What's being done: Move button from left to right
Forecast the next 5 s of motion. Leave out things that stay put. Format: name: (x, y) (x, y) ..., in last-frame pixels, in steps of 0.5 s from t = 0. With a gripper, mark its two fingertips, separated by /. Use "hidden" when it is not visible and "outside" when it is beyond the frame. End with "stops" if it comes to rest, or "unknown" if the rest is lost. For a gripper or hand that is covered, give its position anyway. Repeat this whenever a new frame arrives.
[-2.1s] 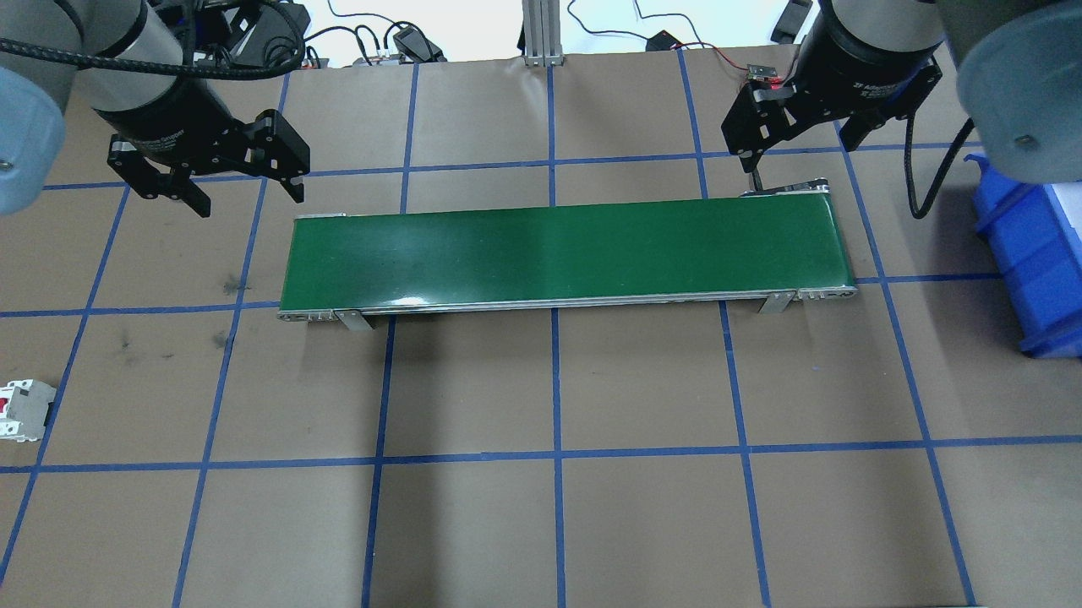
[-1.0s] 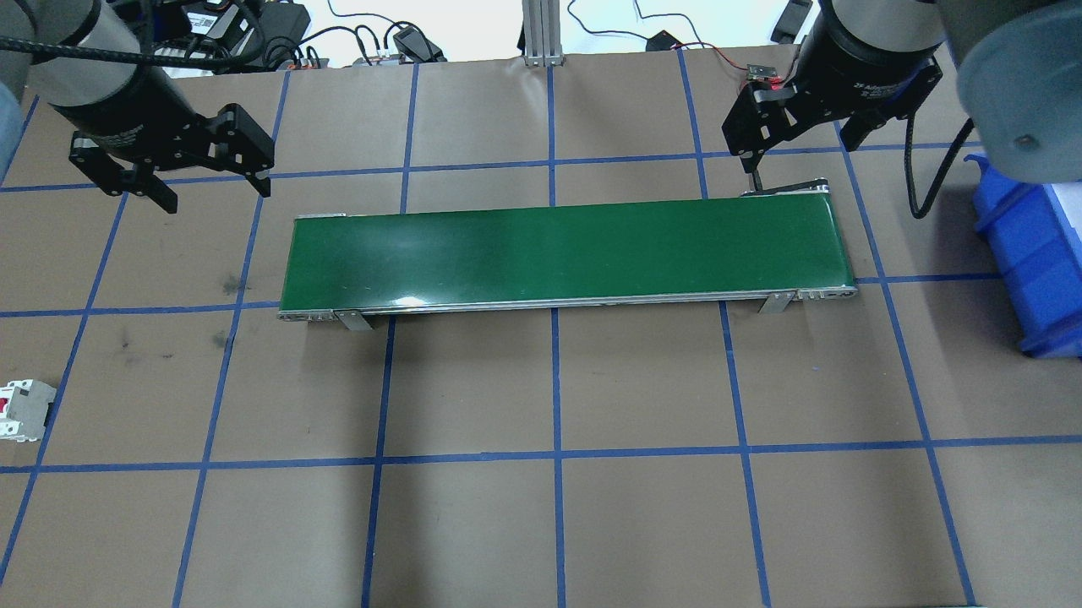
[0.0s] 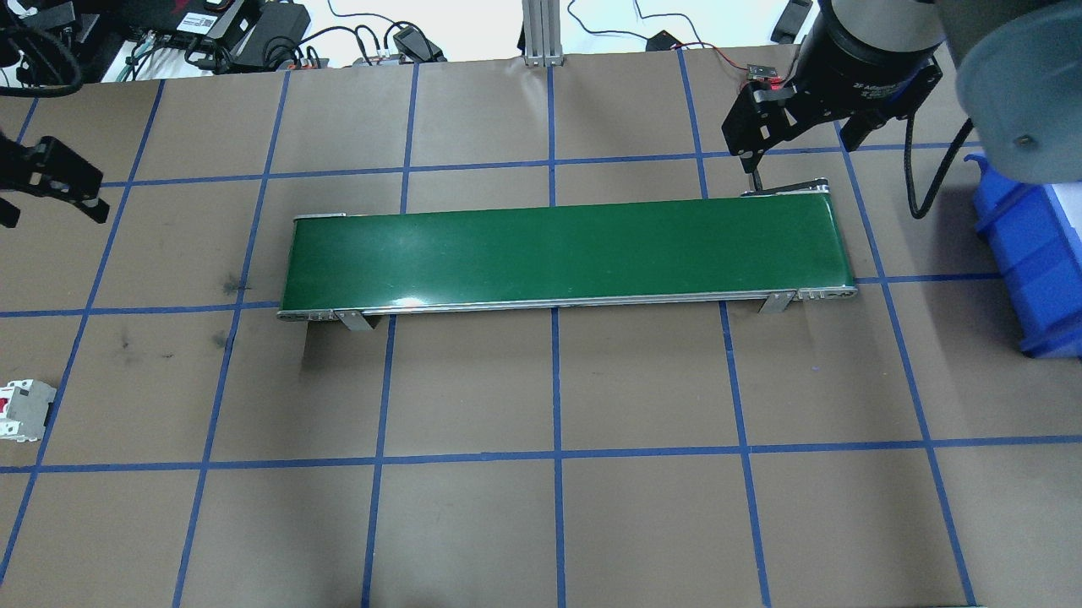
green push button with white base: hidden hidden hidden hidden hidden hidden hidden hidden (96, 187) (245, 203) (316, 239)
left gripper: (12, 225)/(103, 221) outside outside outside outside outside outside outside (81, 187)/(123, 193) (230, 202)/(269, 207) (300, 239)/(338, 242)

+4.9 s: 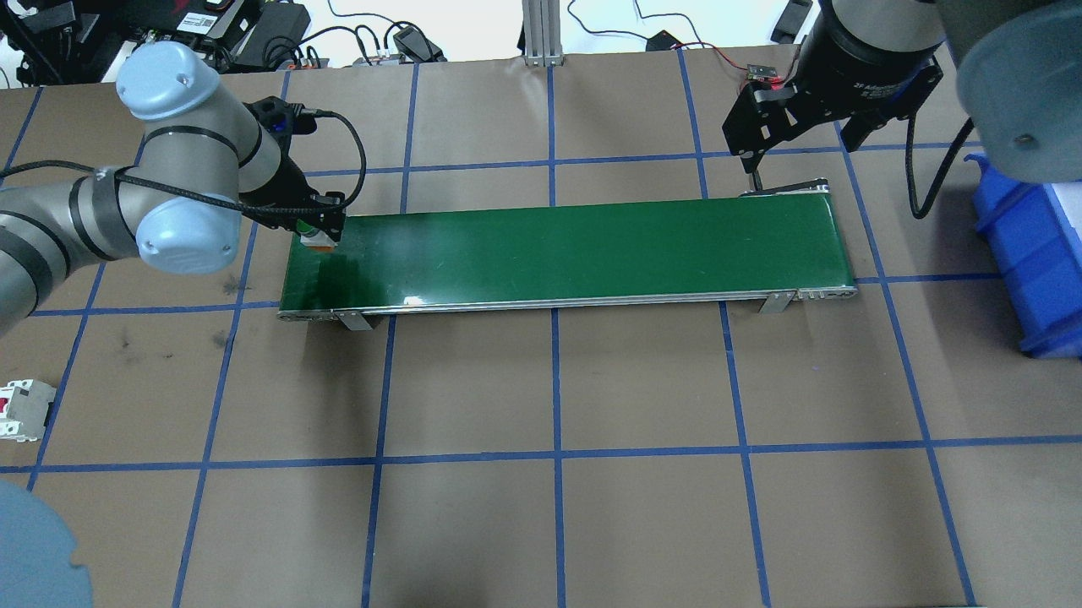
green push button with white base: (316, 235) (315, 260) (324, 268) (354, 267) (389, 263) (420, 263) (450, 261) (479, 259) (510, 258) (540, 257) (569, 256)
left gripper: (301, 235)/(338, 238) (297, 259)/(337, 264) (294, 272)/(347, 273) (279, 220)/(351, 211) (265, 170)/(350, 156) (266, 156)/(359, 143) stops
right gripper: (747, 171)/(847, 149) (747, 171)/(847, 149) (747, 171)/(847, 149) (747, 171)/(847, 149) (746, 170)/(846, 148) (742, 167)/(839, 149) (738, 169)/(824, 158) (727, 180)/(806, 175) (709, 191)/(785, 196) (702, 200)/(776, 217) (693, 202)/(765, 226)

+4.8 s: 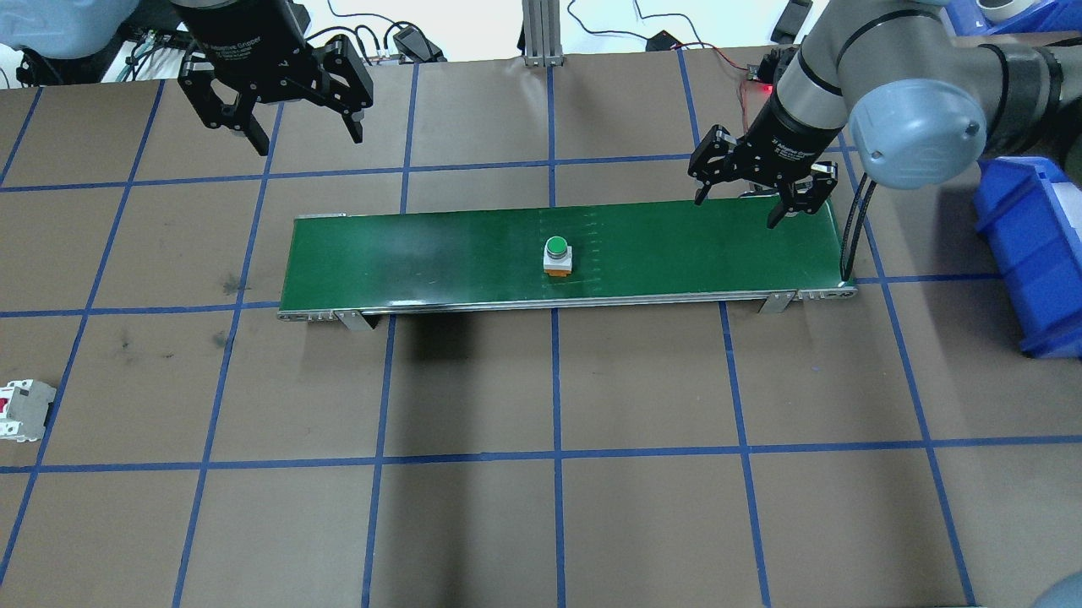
green push button with white base: (556, 257) (587, 255) (618, 253) (643, 253) (680, 252) (711, 250) (736, 249) (771, 238) (850, 198) (998, 164) hidden
right gripper: (698, 203)/(771, 225) (686, 201)/(757, 228) (673, 203)/(742, 230) (663, 205)/(730, 232) (667, 215)/(733, 239) (681, 229)/(744, 247) (708, 244)/(758, 251) (750, 239)/(792, 239) (829, 202)/(872, 197) (971, 169)/(1020, 163) outside

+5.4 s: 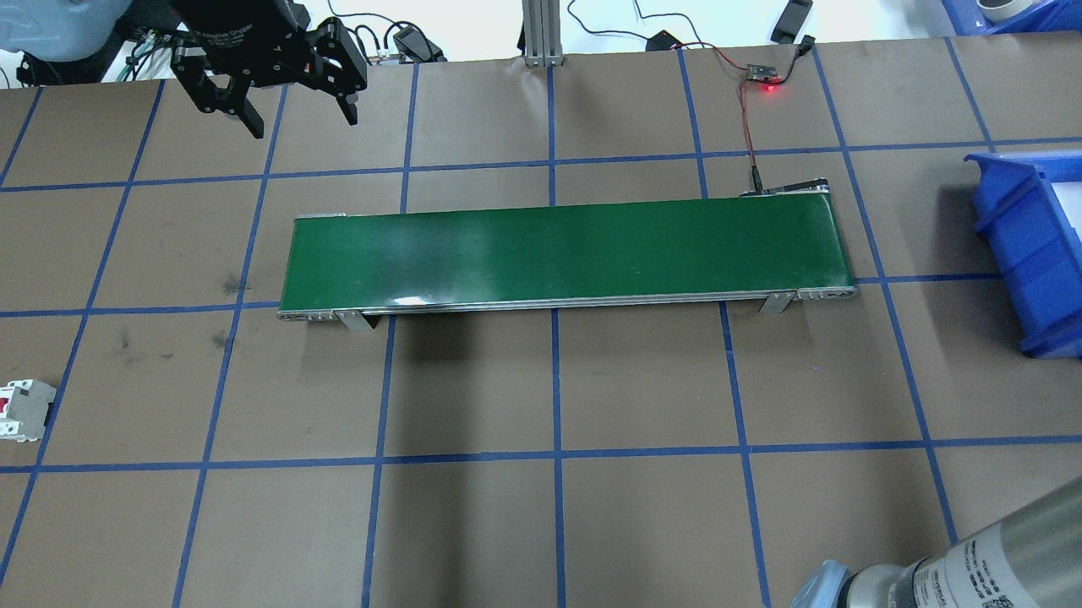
right gripper: outside outside outside outside outside outside outside (1050, 183)/(1078, 183) (890, 178)/(997, 177) (767, 175)/(873, 177) (735, 155)/(839, 159)

